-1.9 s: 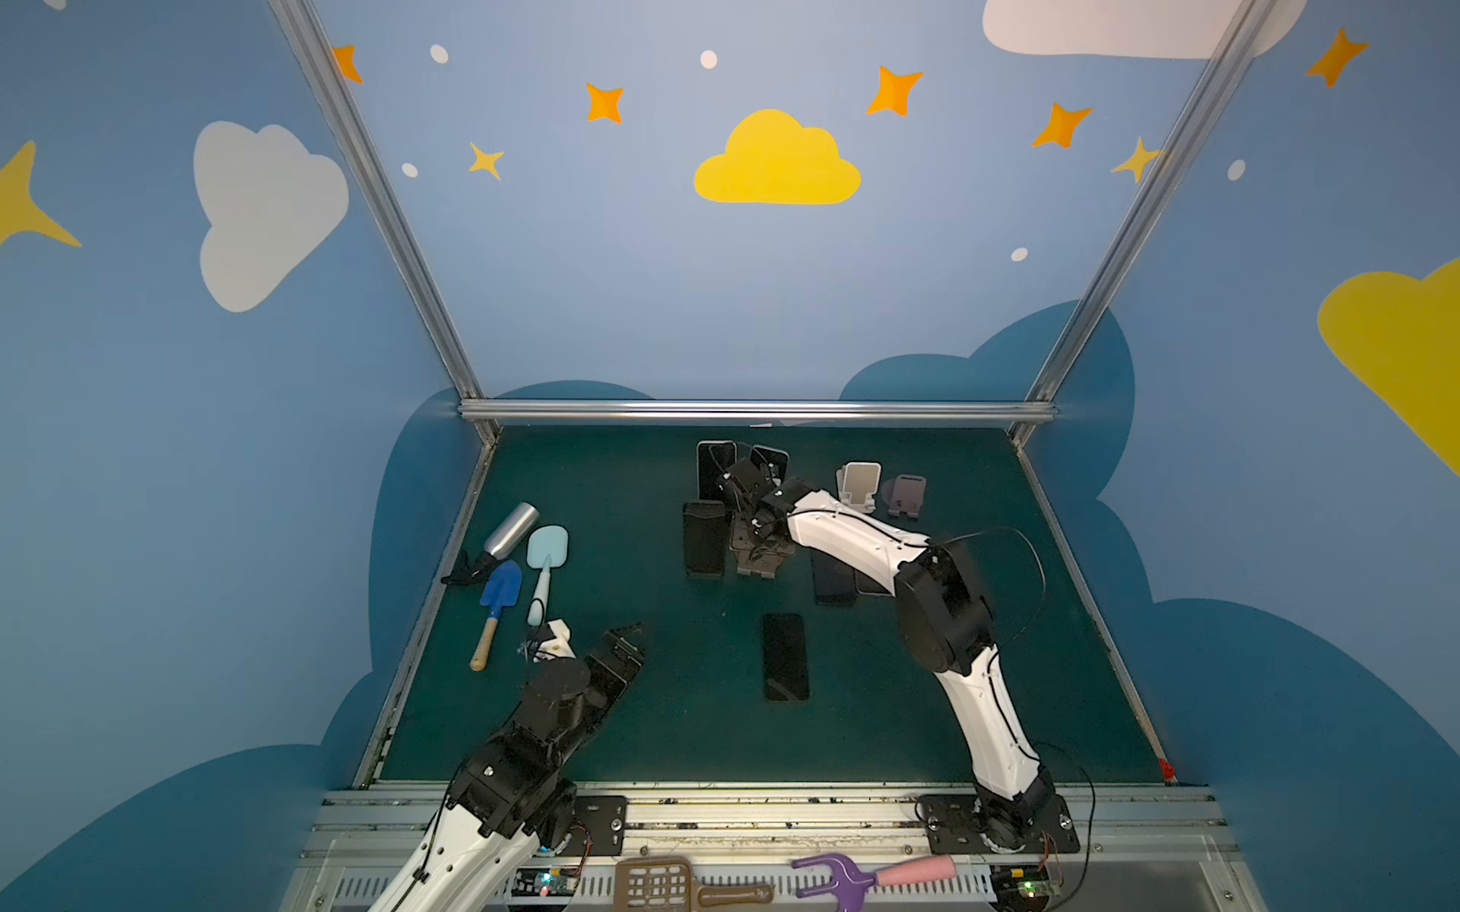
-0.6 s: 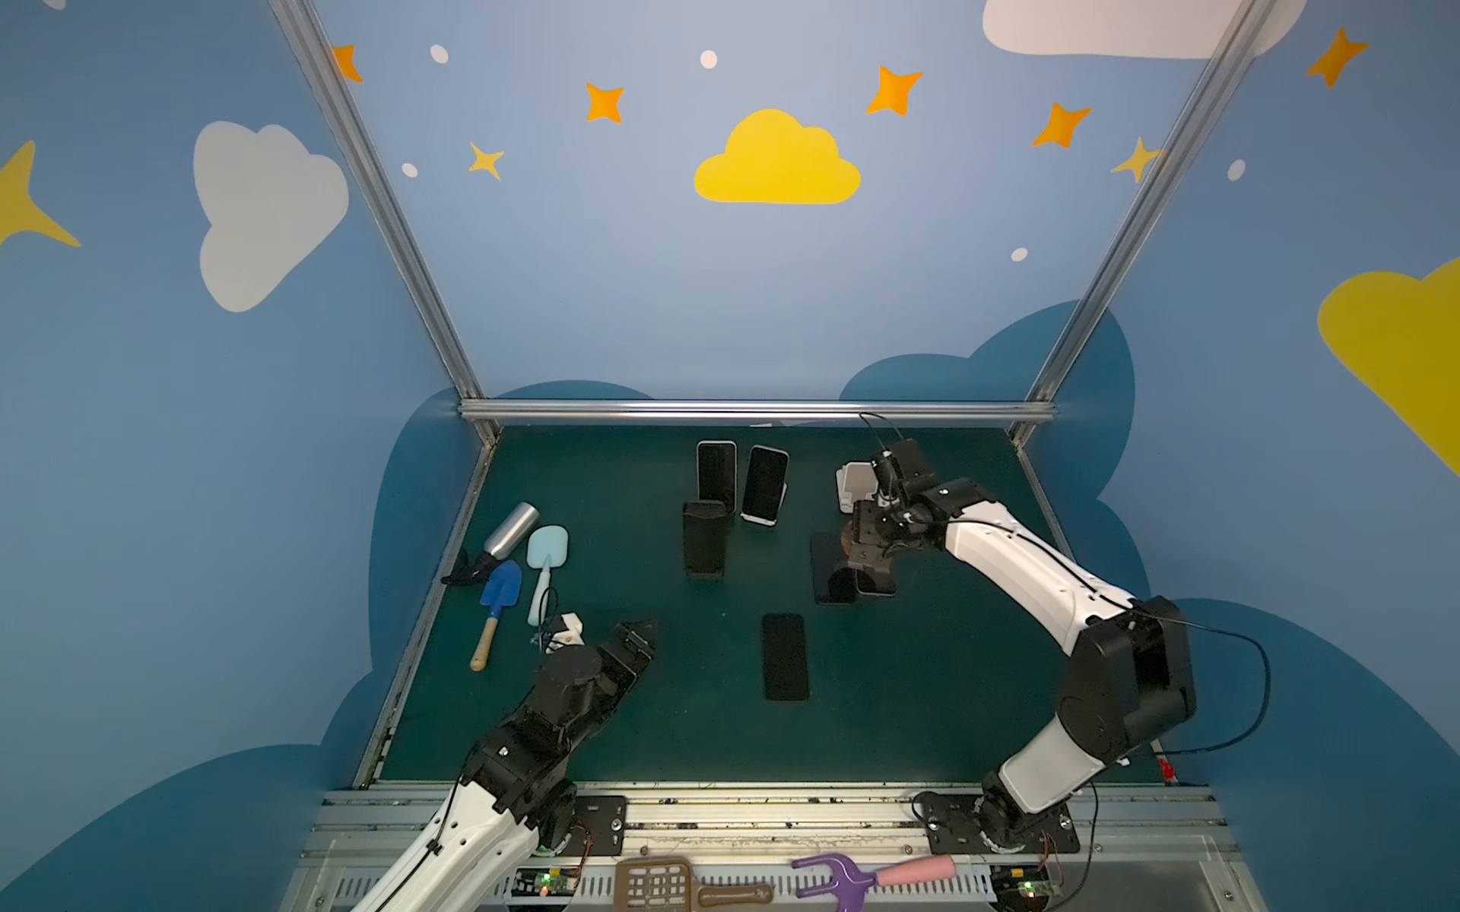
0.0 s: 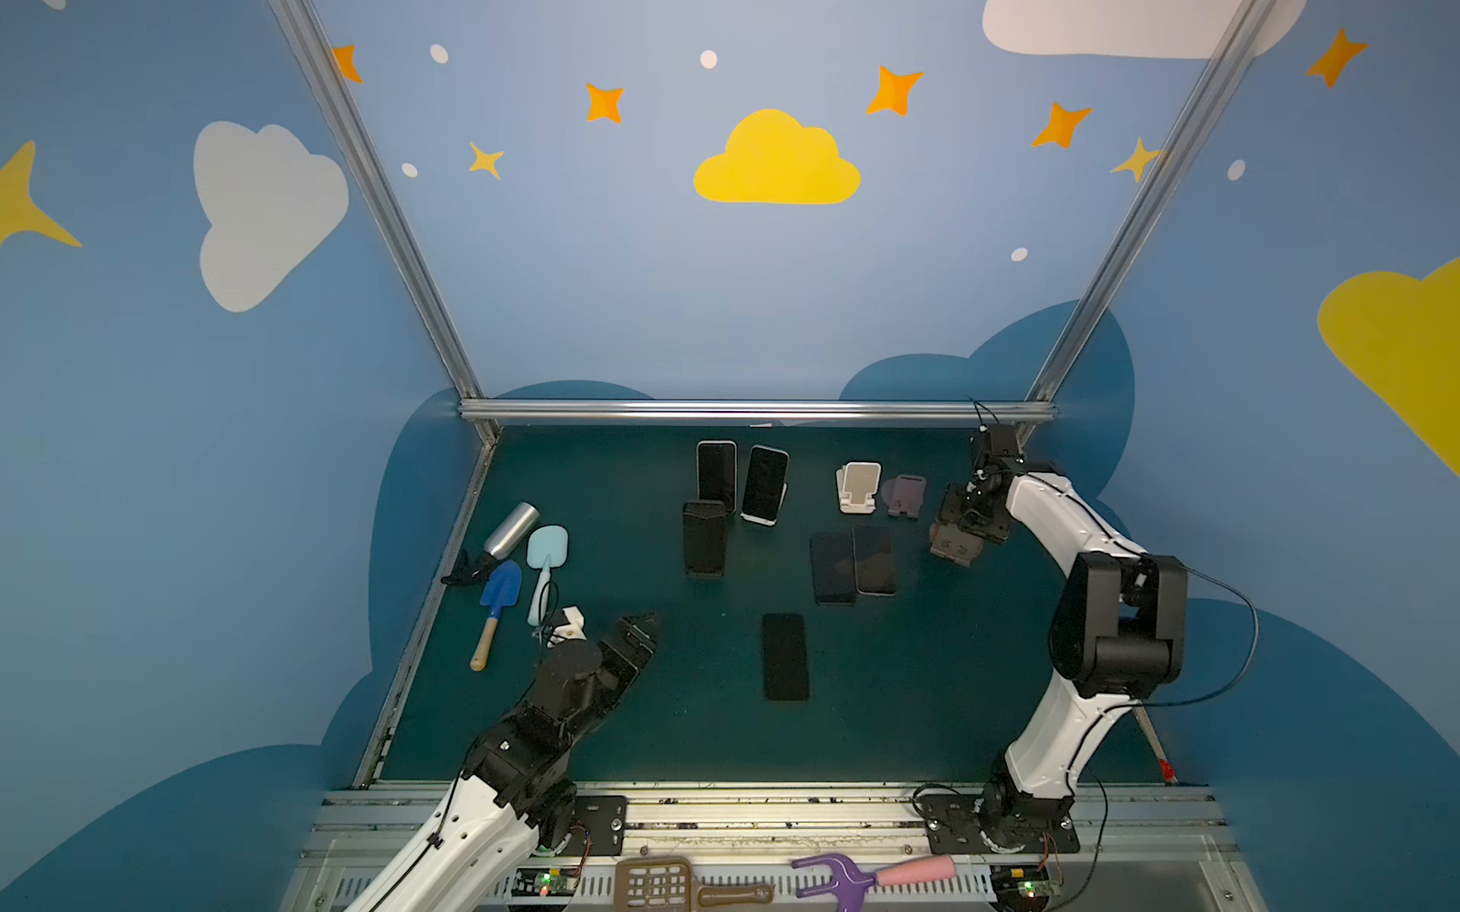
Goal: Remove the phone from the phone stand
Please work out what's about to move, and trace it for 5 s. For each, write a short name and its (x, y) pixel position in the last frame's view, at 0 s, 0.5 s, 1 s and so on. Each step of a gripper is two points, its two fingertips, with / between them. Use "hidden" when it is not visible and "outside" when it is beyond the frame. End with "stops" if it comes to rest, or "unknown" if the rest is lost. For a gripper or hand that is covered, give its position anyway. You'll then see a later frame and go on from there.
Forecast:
left gripper: (643, 616)/(662, 629) (643, 616)/(662, 629) (641, 616)/(660, 629) (635, 618)/(653, 631) (626, 624)/(644, 637) (617, 632)/(635, 643) (623, 634)/(641, 645) (619, 633)/(637, 644) stops
right gripper: (944, 522)/(981, 540) (940, 524)/(976, 543) (942, 516)/(984, 536) (904, 524)/(948, 542) (796, 571)/(842, 577) (718, 590)/(764, 590) (683, 583)/(730, 583) (680, 580)/(728, 580) (678, 577)/(727, 577) (671, 565)/(723, 565) (663, 551)/(720, 551)

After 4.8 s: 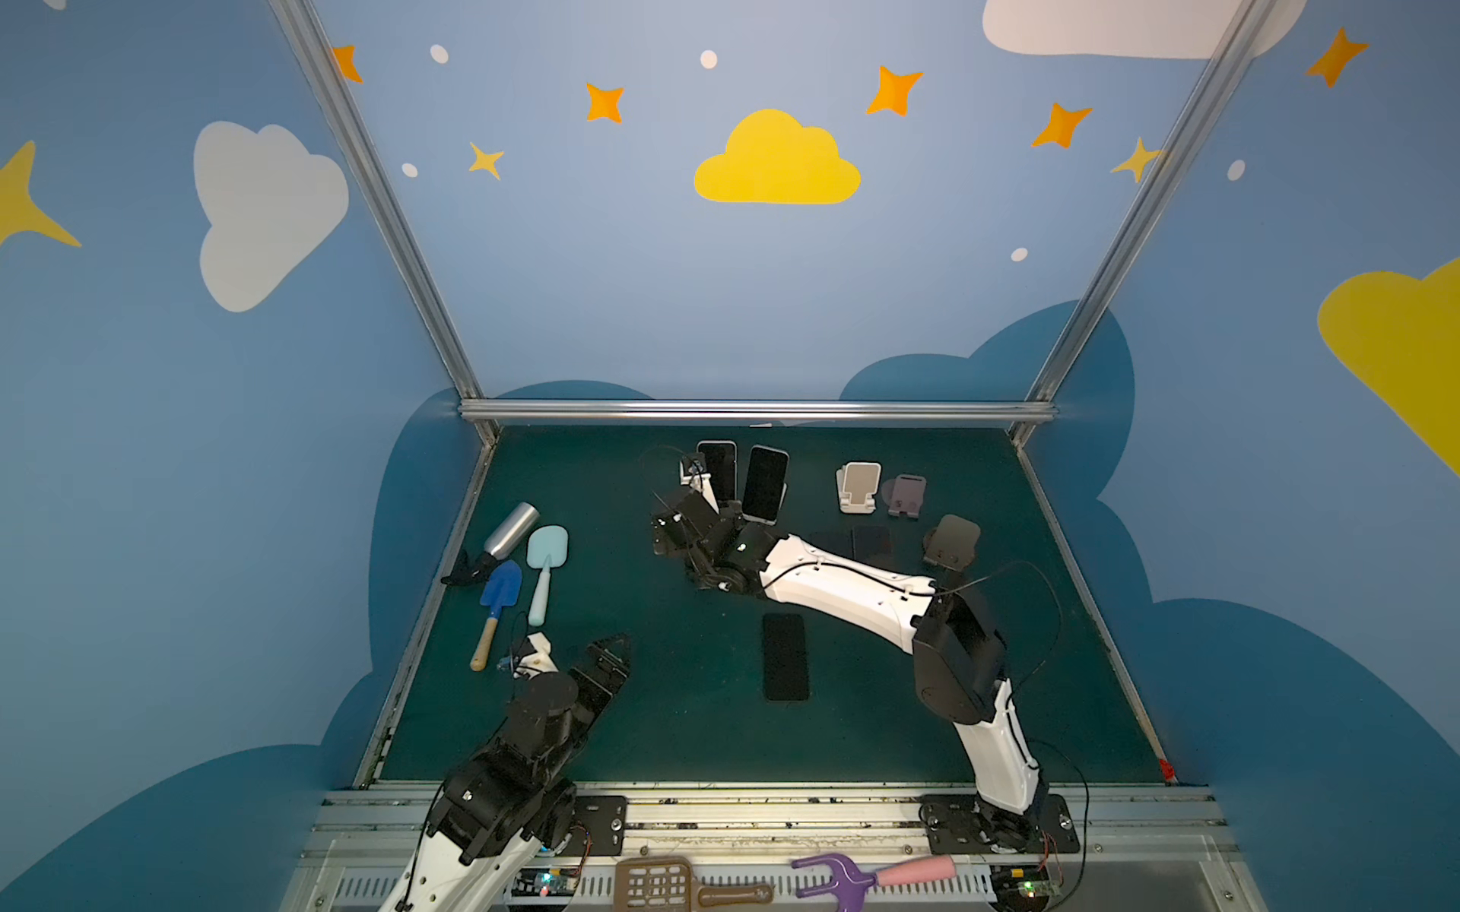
black phone: hidden hidden hidden hidden hidden hidden hidden hidden hidden (716, 551) (726, 580)
right gripper: (662, 552)/(719, 552) (666, 550)/(723, 550) (667, 554)/(724, 552) (673, 553)/(726, 551) (673, 545)/(728, 545) (680, 547)/(728, 547) (682, 550)/(728, 550) (683, 552)/(728, 552) (688, 558)/(733, 558) (695, 570)/(738, 570) (706, 600)/(749, 600)

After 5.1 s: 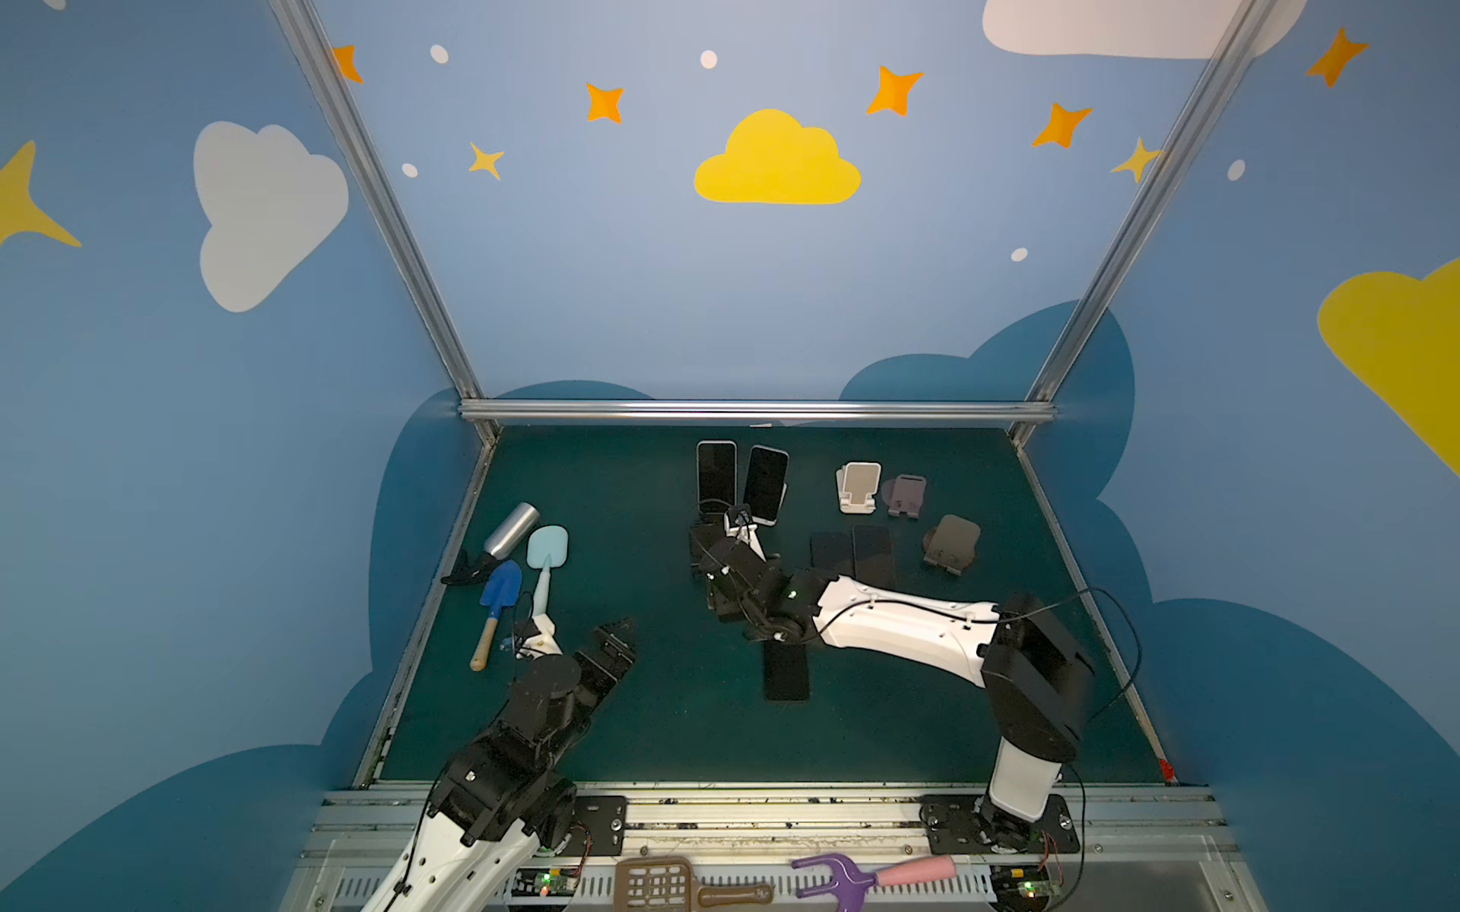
black phone: (728, 584) (728, 618) (731, 643) (730, 650) stops
left gripper: (620, 620)/(639, 632) (629, 620)/(647, 632) (635, 622)/(653, 633) (639, 625)/(657, 636) (642, 624)/(660, 636) (643, 622)/(661, 636) (642, 621)/(660, 635) (645, 617)/(663, 631) stops
right gripper: (707, 604)/(751, 604) (705, 635)/(751, 635) (705, 654)/(754, 654) stops

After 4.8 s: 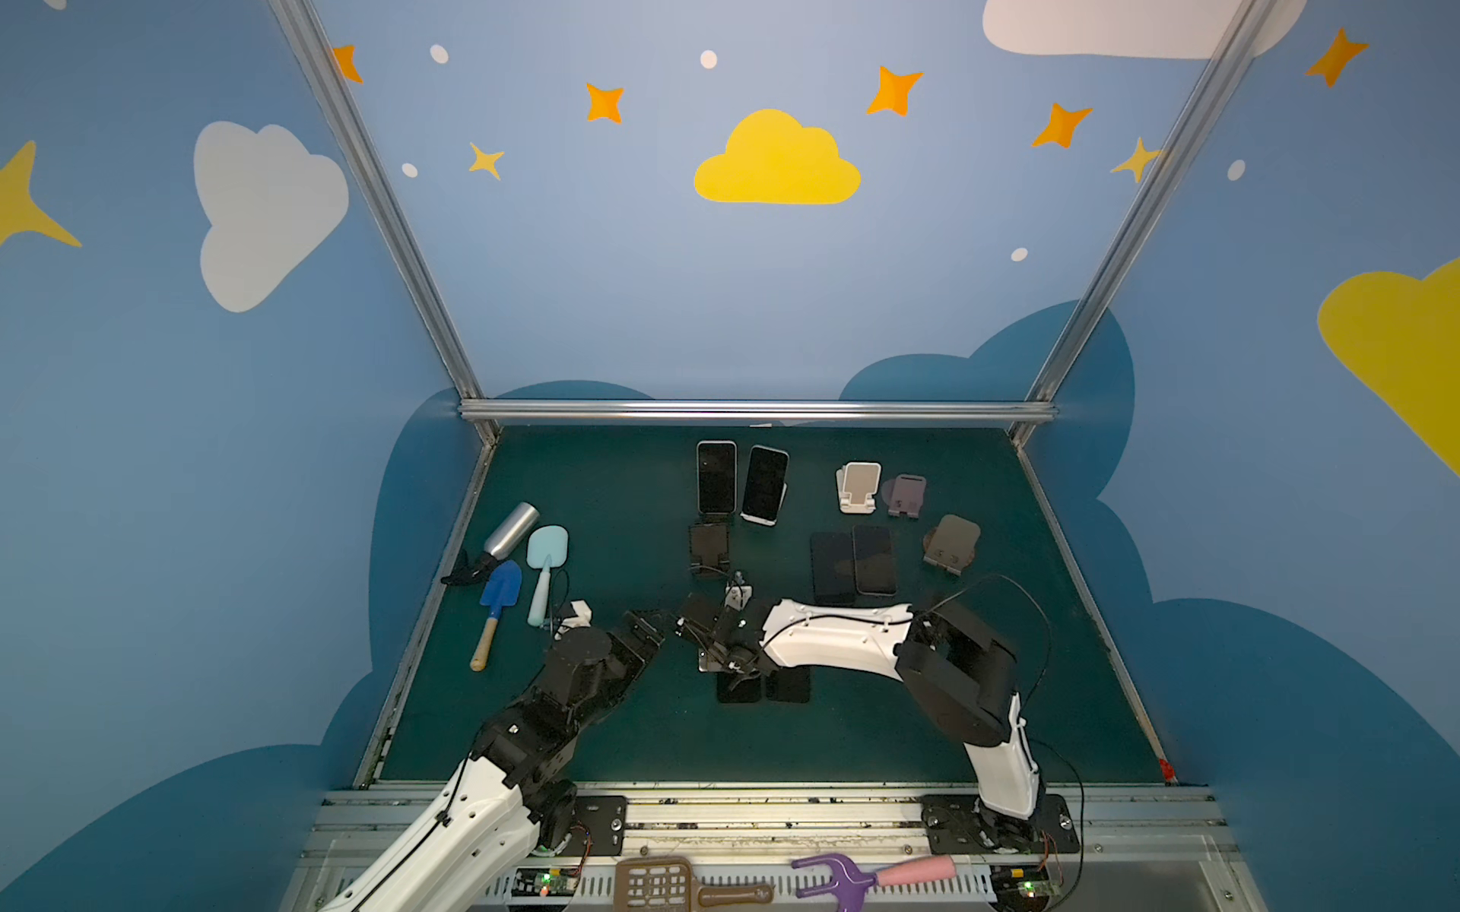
black phone stand: (707, 549) (707, 549) (707, 549) (707, 549) (708, 553) (721, 559) (828, 581) (924, 610) (933, 621) stops
right gripper: (703, 666)/(762, 666) (696, 643)/(753, 643) (685, 596)/(739, 596) (679, 564)/(729, 564) (684, 564)/(728, 564) (698, 571)/(741, 571) (807, 591)/(849, 596) (902, 614)/(943, 624) (908, 614)/(953, 628) (889, 591)/(936, 604) (841, 564)/(889, 573)

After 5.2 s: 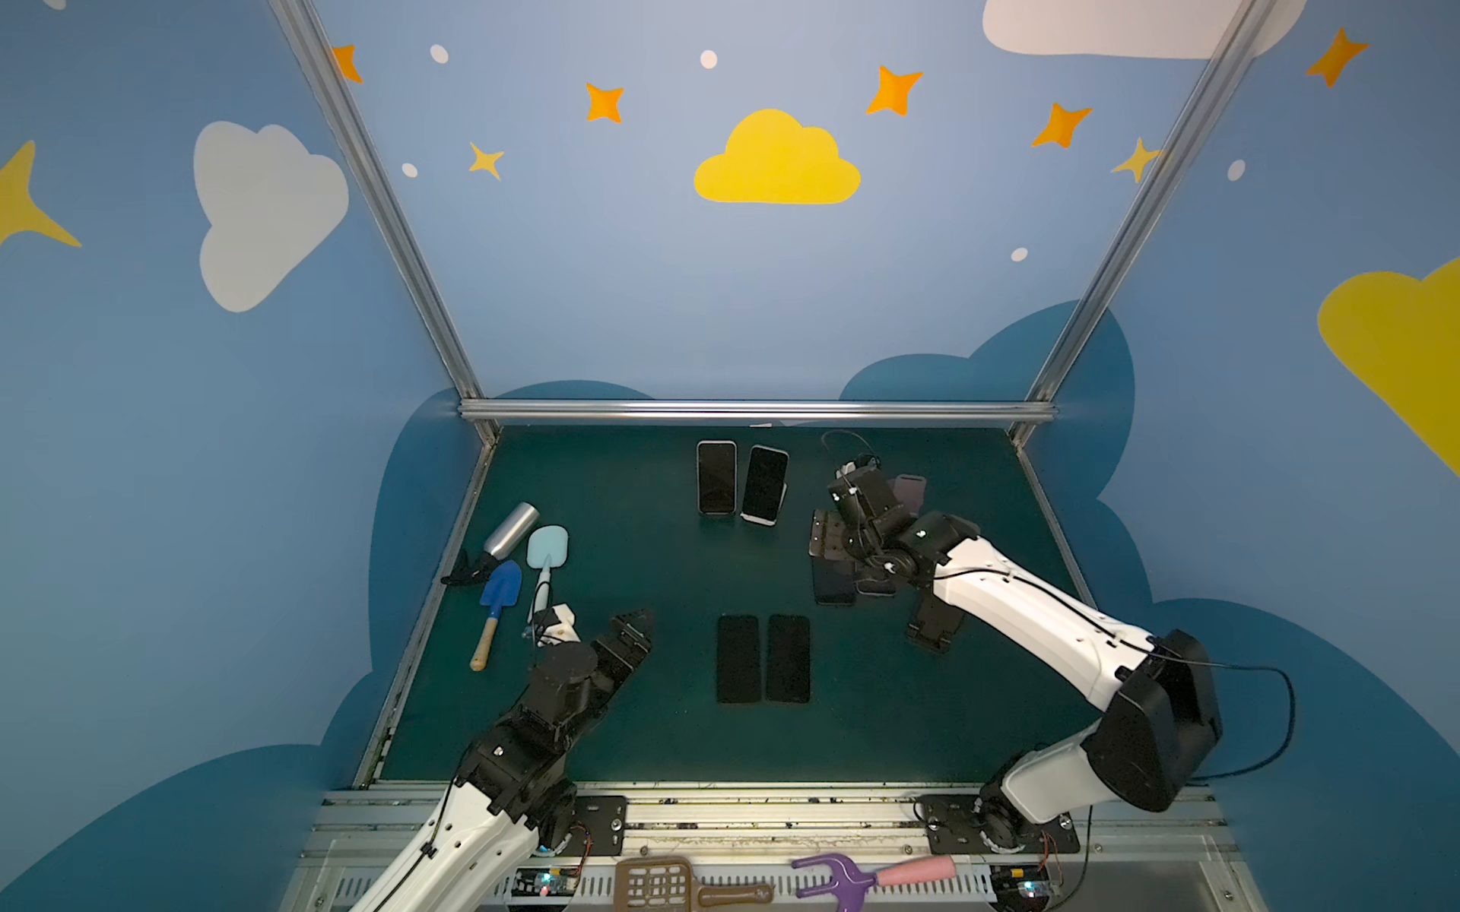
right gripper: (812, 554)/(860, 561) (771, 524)/(817, 529) (748, 490)/(793, 495) (737, 472)/(782, 477) (732, 472)/(782, 477) (732, 472)/(782, 477) (736, 475)/(784, 481) (738, 480)/(785, 487) (741, 483)/(785, 490) (746, 488)/(790, 492) (753, 492)/(796, 495)

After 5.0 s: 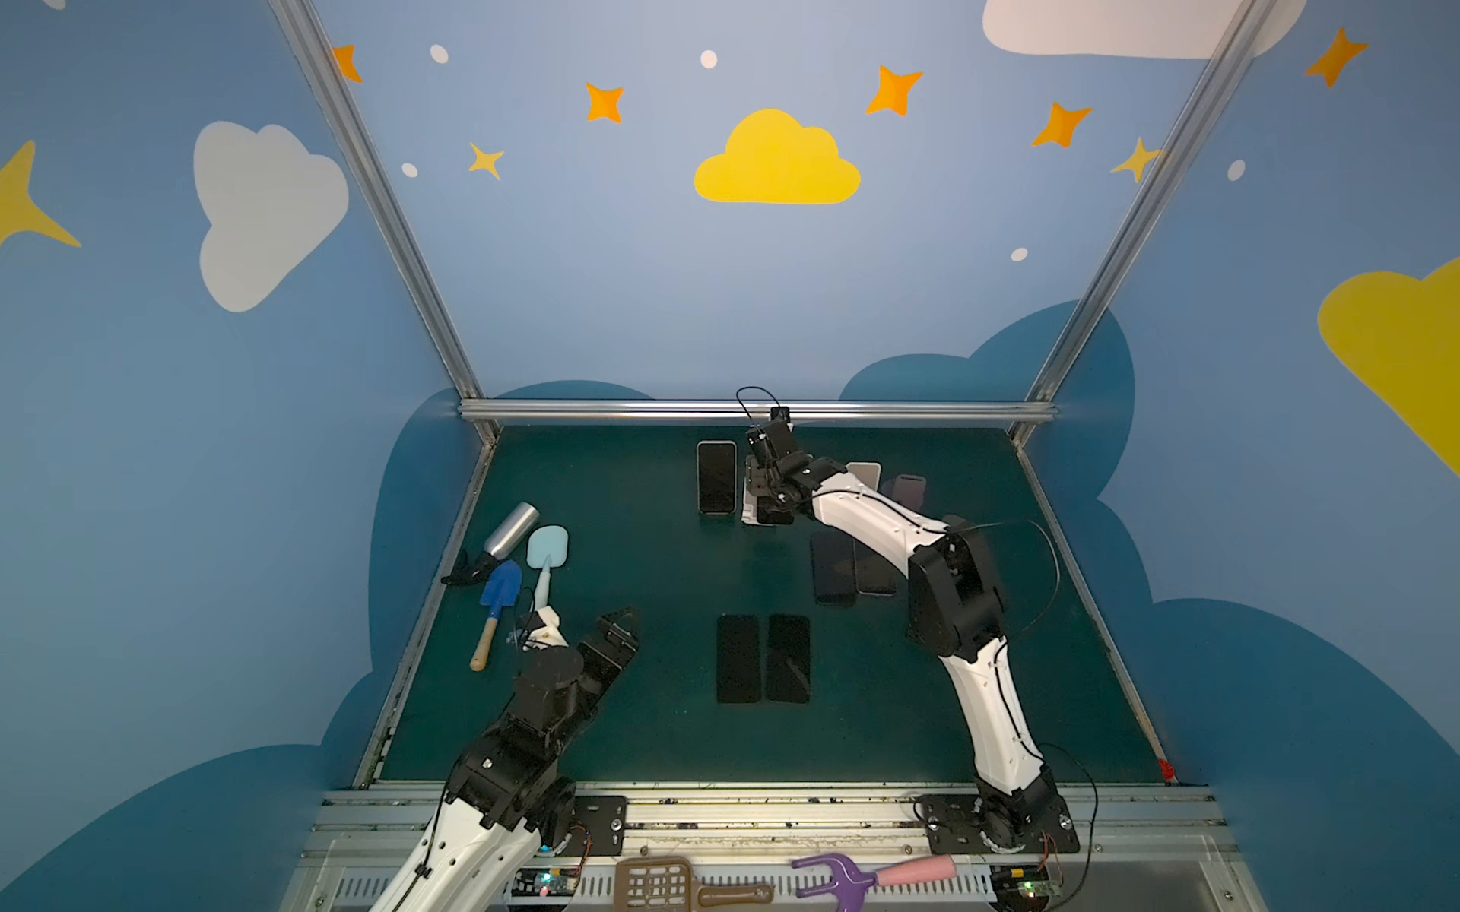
white-edged phone: (776, 488) (778, 483) (739, 520) (714, 572) (689, 623) (681, 647) (680, 661) (684, 660) (689, 655) stops
right gripper: (753, 492)/(796, 495) (755, 492)/(798, 495) (714, 531)/(762, 531) (689, 576)/(738, 576) (664, 620)/(714, 620) (654, 638)/(706, 638) (651, 652)/(705, 652) (653, 651)/(709, 651) (657, 647)/(714, 647) stops

